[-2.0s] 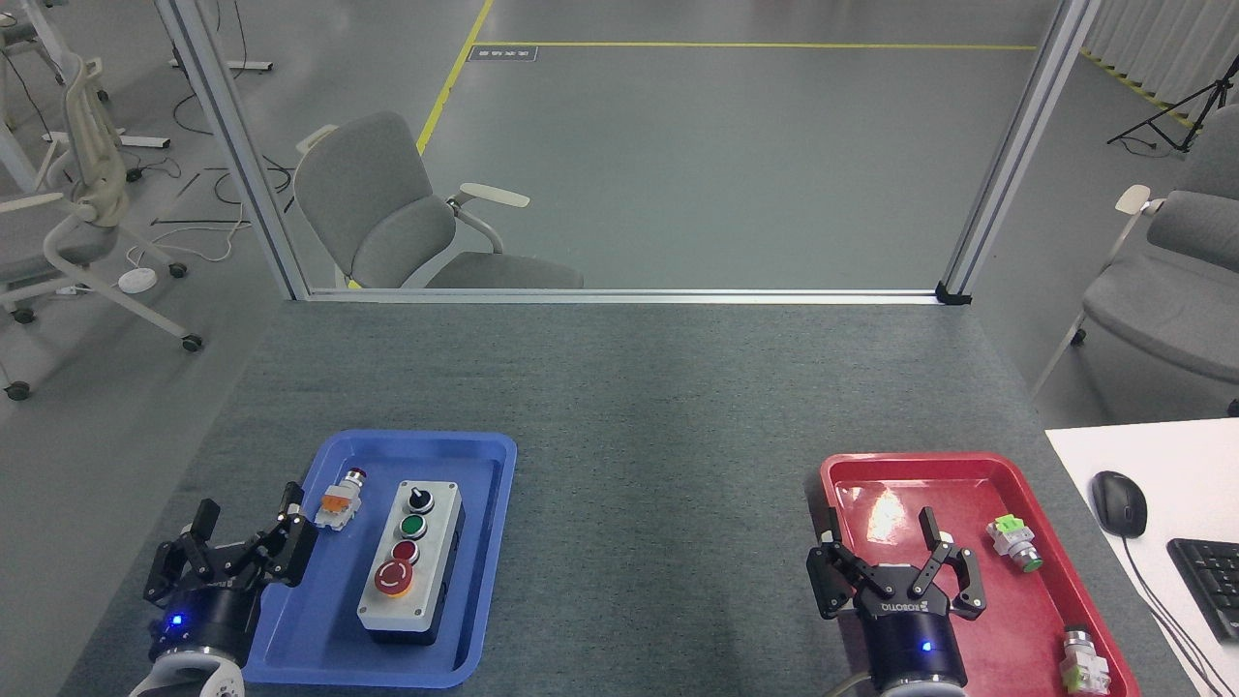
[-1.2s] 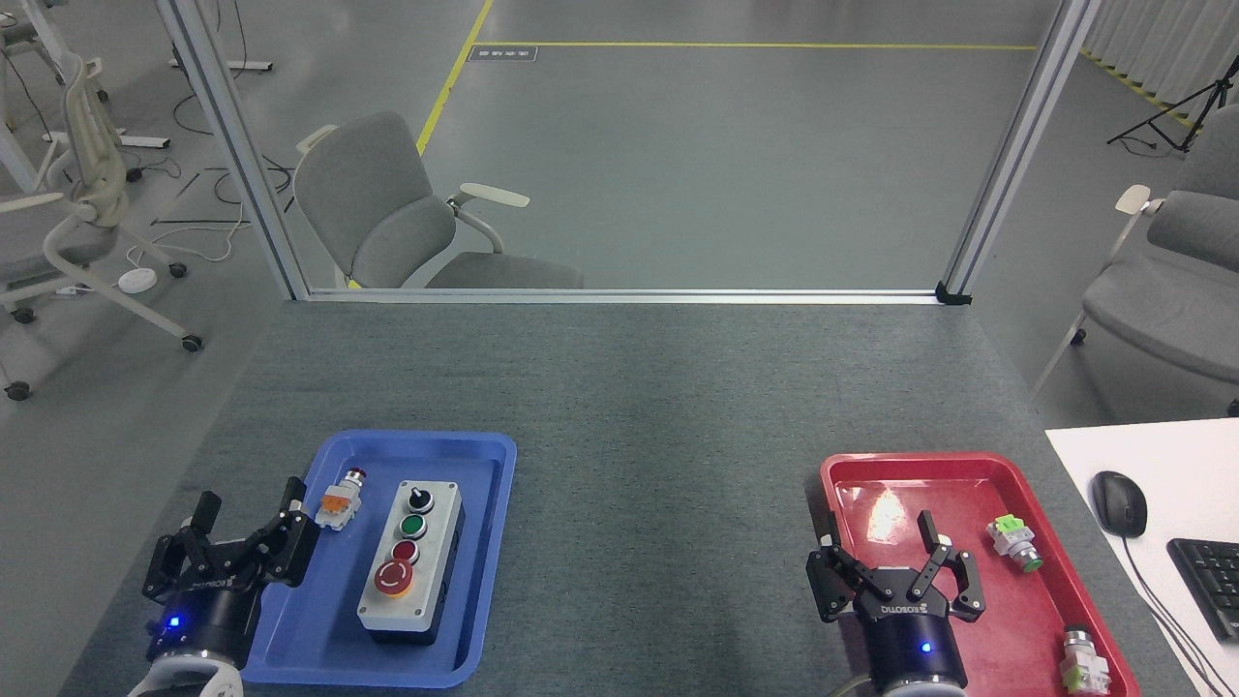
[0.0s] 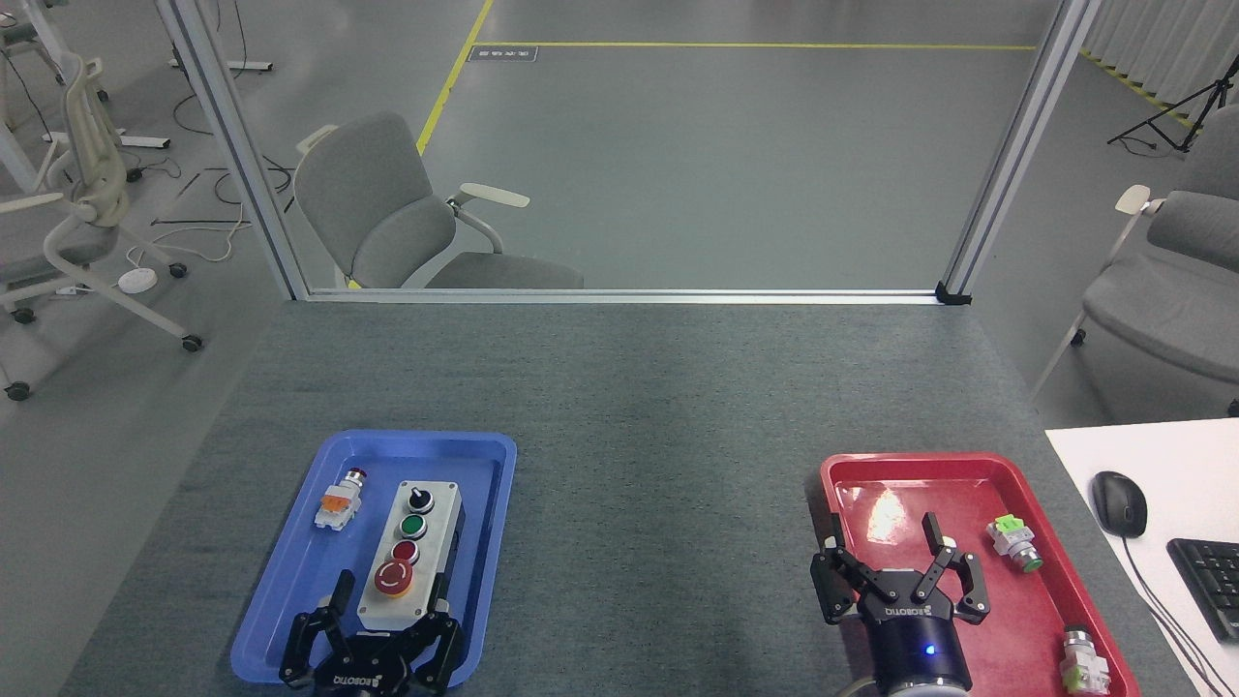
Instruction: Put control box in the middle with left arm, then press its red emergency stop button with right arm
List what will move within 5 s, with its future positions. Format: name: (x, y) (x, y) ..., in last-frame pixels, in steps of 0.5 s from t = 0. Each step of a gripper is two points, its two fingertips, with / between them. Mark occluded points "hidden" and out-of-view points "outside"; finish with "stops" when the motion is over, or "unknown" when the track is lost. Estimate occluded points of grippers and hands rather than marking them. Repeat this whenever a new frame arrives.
grey control box with buttons: (410, 560) (410, 560) (410, 560) (410, 560) (412, 558) (412, 558) (412, 558) (412, 558) (420, 553) (411, 526) (488, 510)
robot's left gripper: (349, 571)/(434, 572) (357, 582)/(440, 582) (336, 587)/(420, 587) (348, 587)/(431, 586) (359, 582)/(440, 581) (365, 584)/(444, 582) (362, 577)/(440, 574) (380, 573)/(424, 572) (409, 567)/(409, 567) (399, 538)/(399, 538) (464, 518)/(464, 518)

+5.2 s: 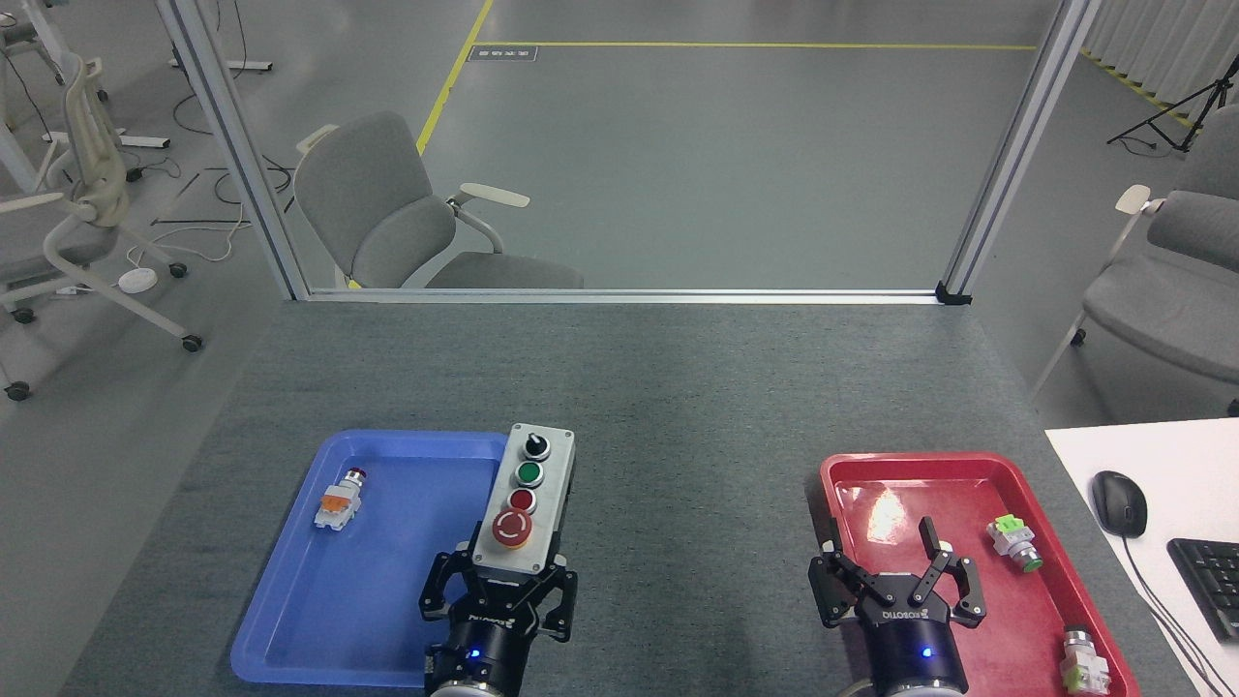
grey control box with buttons: (525, 505) (615, 500) (653, 533) (675, 549) (672, 553) (662, 556) stops
robot's left gripper: (514, 518)/(514, 518) (604, 508)/(604, 508) (644, 541)/(644, 541) (668, 562)/(668, 562) (629, 548)/(686, 573) (620, 537)/(693, 565) (549, 558)/(626, 584) (349, 515)/(433, 523) (294, 486)/(374, 473) (260, 501)/(343, 487) (257, 503)/(340, 489)
robot's right gripper: (916, 517)/(833, 519) (921, 522)/(838, 525) (920, 525)/(837, 527) (916, 527)/(834, 530) (912, 527)/(830, 530) (907, 527)/(825, 531) (857, 512)/(802, 518) (744, 519)/(744, 519) (657, 523)/(657, 523) (656, 549)/(656, 549) (649, 564)/(649, 564)

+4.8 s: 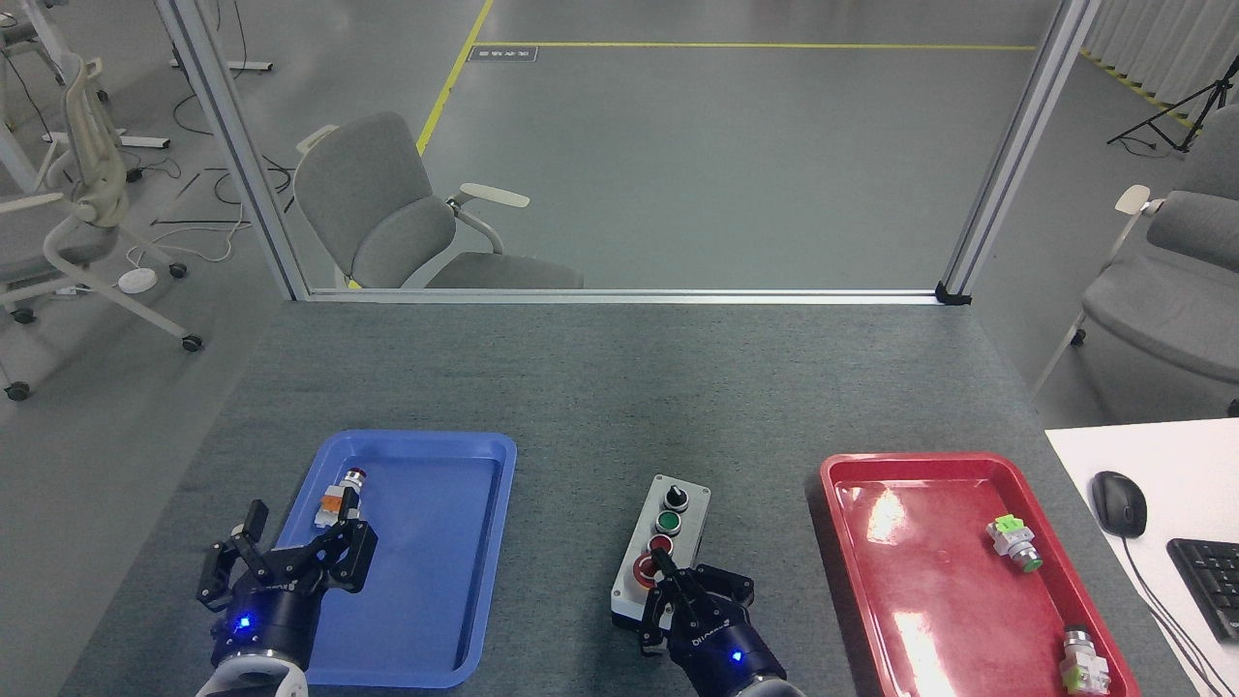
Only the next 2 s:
robot's left gripper: (257, 503)/(341, 489) (256, 503)/(340, 488) (260, 507)/(344, 494) (269, 524)/(352, 513) (272, 529)/(355, 518)
robot's right gripper: (651, 560)/(651, 560) (643, 548)/(643, 548) (767, 502)/(691, 524) (925, 530)/(843, 534) (946, 534)/(863, 536)

